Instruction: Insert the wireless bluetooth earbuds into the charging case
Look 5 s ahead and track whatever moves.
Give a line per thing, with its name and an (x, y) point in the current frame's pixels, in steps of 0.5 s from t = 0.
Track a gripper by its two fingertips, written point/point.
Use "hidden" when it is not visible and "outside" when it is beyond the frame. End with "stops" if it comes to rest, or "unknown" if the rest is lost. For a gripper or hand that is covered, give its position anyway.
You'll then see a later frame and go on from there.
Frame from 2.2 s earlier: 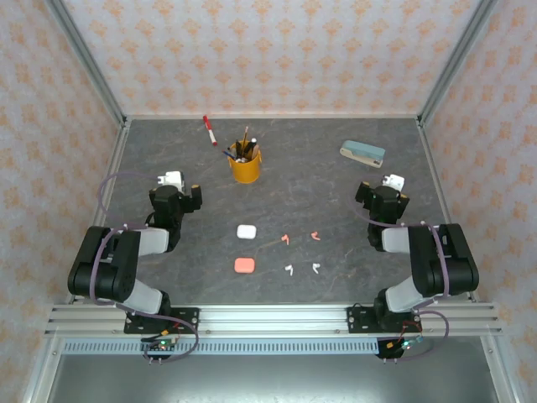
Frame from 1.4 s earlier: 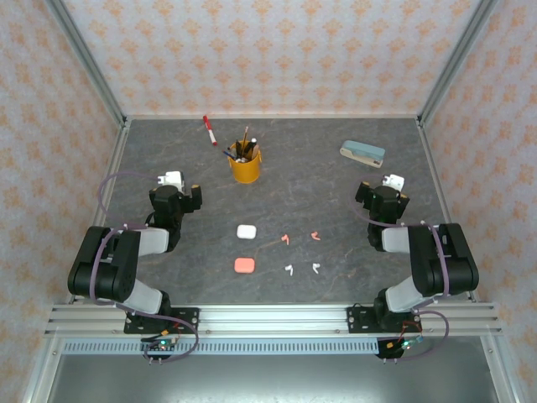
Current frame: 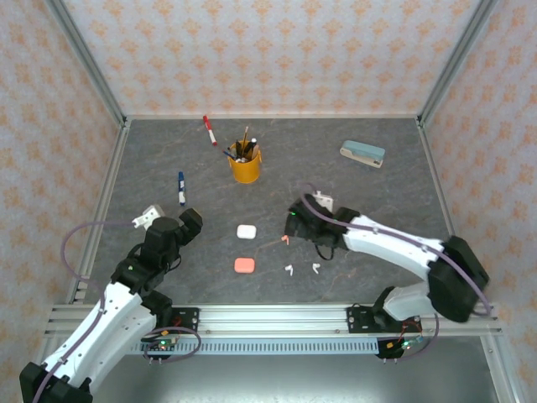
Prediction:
white earbud charging case: (246, 232) (246, 232) (246, 232) (246, 232) (246, 232) (246, 232) hidden hidden hidden (256, 201) (256, 199)
robot's left gripper: (170, 232)/(192, 214) (167, 227)/(188, 205) (171, 222)/(191, 200) (171, 221)/(191, 199) (172, 222)/(192, 200) (172, 223)/(192, 201) (174, 223)/(194, 202) (181, 223)/(200, 204) (215, 229)/(236, 218) (233, 222)/(251, 216) (244, 211)/(256, 207)
robot's right gripper: (295, 225)/(324, 231) (250, 223)/(279, 226) (239, 228)/(268, 229) (236, 231)/(264, 232) (235, 232)/(259, 232) (236, 232)/(256, 232) (237, 231)/(254, 231) (247, 225)/(263, 226) (259, 204)/(275, 210) (253, 195)/(268, 204) (250, 195)/(264, 205)

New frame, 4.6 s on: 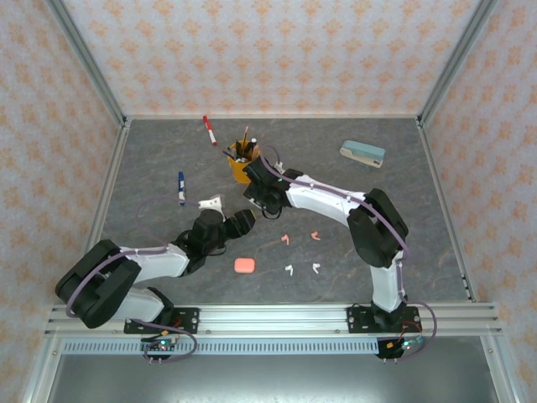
white earbud charging case: (256, 201) (256, 199) (256, 197) (254, 196) (254, 196) (256, 196) (284, 190) (303, 186) stops
robot's left gripper: (235, 219)/(251, 214) (245, 210)/(257, 206) (251, 206)/(260, 203) (254, 204)/(258, 202) (254, 203)/(259, 201) (256, 203)/(259, 202) (258, 201)/(260, 200) (254, 194)/(254, 194) (236, 194)/(260, 189) (220, 194)/(246, 186) (212, 197)/(238, 187)
robot's right gripper: (252, 194)/(266, 203) (251, 196)/(264, 206) (251, 196)/(263, 207) (251, 194)/(263, 205) (251, 193)/(263, 205) (253, 193)/(264, 205) (265, 177)/(281, 198) (302, 188)/(324, 203) (305, 181)/(330, 192) (300, 185)/(322, 191) (298, 184)/(315, 188)

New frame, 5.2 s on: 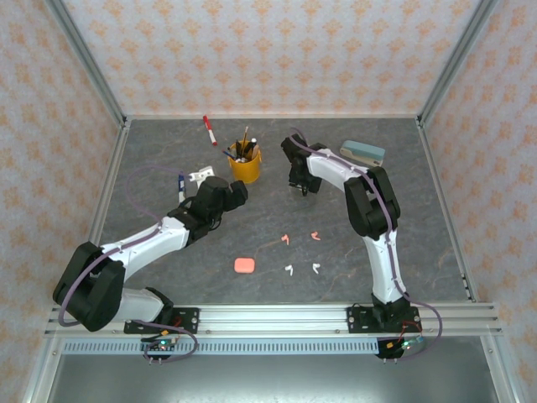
white earbud charging case: (300, 184) (295, 203) (268, 215) (251, 218) (245, 218) (242, 217) (242, 217) hidden (242, 217) stops
robot's left gripper: (212, 196)/(239, 186) (213, 202)/(240, 191) (205, 209)/(225, 190) (214, 219)/(227, 195) (234, 223)/(240, 197) (222, 217)/(229, 191) (189, 208)/(201, 182) (185, 213)/(198, 187) (183, 216)/(196, 191) (181, 219)/(194, 193) (180, 221)/(193, 195)
robot's right gripper: (300, 184)/(311, 188) (296, 200)/(307, 203) (261, 214)/(272, 216) (246, 217)/(255, 220) (243, 216)/(252, 217) (247, 215)/(265, 216) (242, 220)/(270, 216) (239, 244)/(269, 240) (239, 252)/(268, 254) (234, 260)/(259, 261) (235, 262)/(258, 263)

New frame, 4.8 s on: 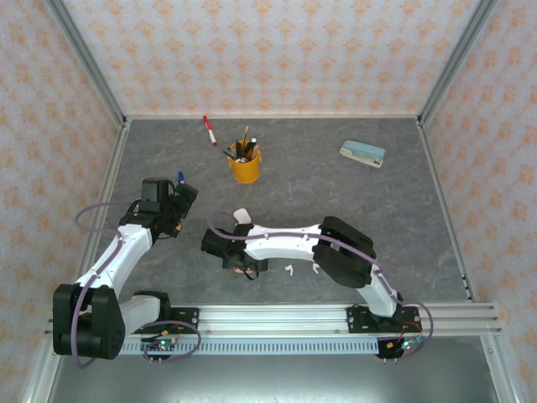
pink earbud charging case: (244, 265) (244, 265) (247, 254) (253, 230) (258, 226) (259, 225) (259, 225) (259, 225) (258, 225) (258, 225) (262, 222)
robot's left gripper: (180, 221)/(193, 195) (180, 221)/(193, 195) (182, 222)/(195, 197) (193, 222)/(207, 199) (218, 226)/(234, 209) (203, 223)/(220, 204) (194, 222)/(210, 201) (193, 220)/(208, 199) (193, 220)/(208, 200) (193, 223)/(209, 201) (207, 221)/(223, 204)
robot's right gripper: (235, 261)/(259, 262) (237, 263)/(255, 263) (238, 256)/(254, 257) (252, 223)/(267, 228) (268, 204)/(282, 211) (256, 216)/(279, 226) (251, 219)/(273, 228) (253, 223)/(271, 230) stops

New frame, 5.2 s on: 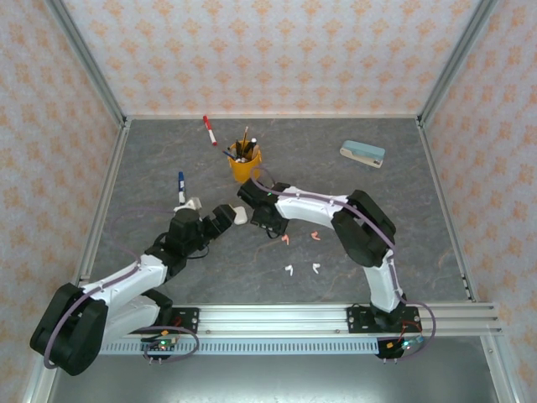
pink earbud charging case: (264, 220) (268, 206) (266, 201) (266, 199) (266, 198) (266, 196) (264, 192) (268, 196) stops
robot's left gripper: (216, 226)/(233, 211) (241, 229)/(259, 223) (253, 217)/(268, 213) (259, 210)/(271, 206) (266, 204)/(272, 202) (268, 202)/(272, 201) stops
robot's right gripper: (262, 221)/(277, 227) (264, 202)/(278, 211) (262, 195)/(275, 205) (261, 196)/(274, 207) (261, 196)/(274, 207) (262, 194)/(275, 206) (288, 166)/(306, 186) (290, 197)/(309, 208) (280, 194)/(297, 202) (277, 198)/(293, 206) (284, 201)/(300, 208)

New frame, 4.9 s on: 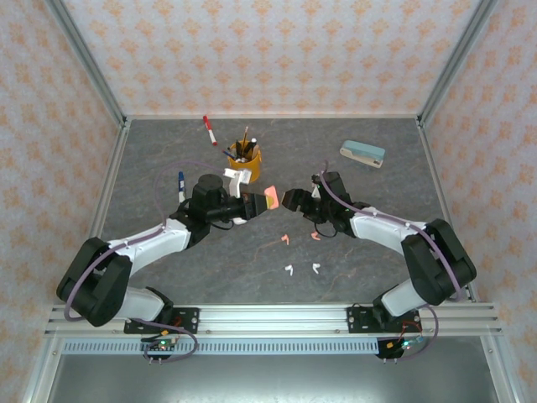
pink earbud charging case: (271, 197) (272, 194) (275, 185) (276, 179) (278, 178) (280, 177) (281, 176) (281, 177) (281, 182) (280, 192) (277, 204)
robot's left gripper: (269, 200)/(271, 201) (270, 197)/(272, 198) (272, 189)/(274, 189) (273, 184)/(274, 184) (275, 183)/(277, 183) (275, 182)/(276, 182) (276, 182)/(276, 182) (275, 184)/(276, 183) (263, 190)/(268, 189) (242, 179)/(263, 177) (255, 193)/(273, 196)
robot's right gripper: (284, 201)/(300, 208) (288, 198)/(299, 207) (285, 183)/(290, 192) (284, 179)/(287, 187) (285, 178)/(286, 184) (287, 177)/(288, 181) (288, 177)/(288, 181) (288, 179)/(289, 182) (289, 187)/(289, 188) (289, 197)/(290, 198) (288, 203)/(288, 203)

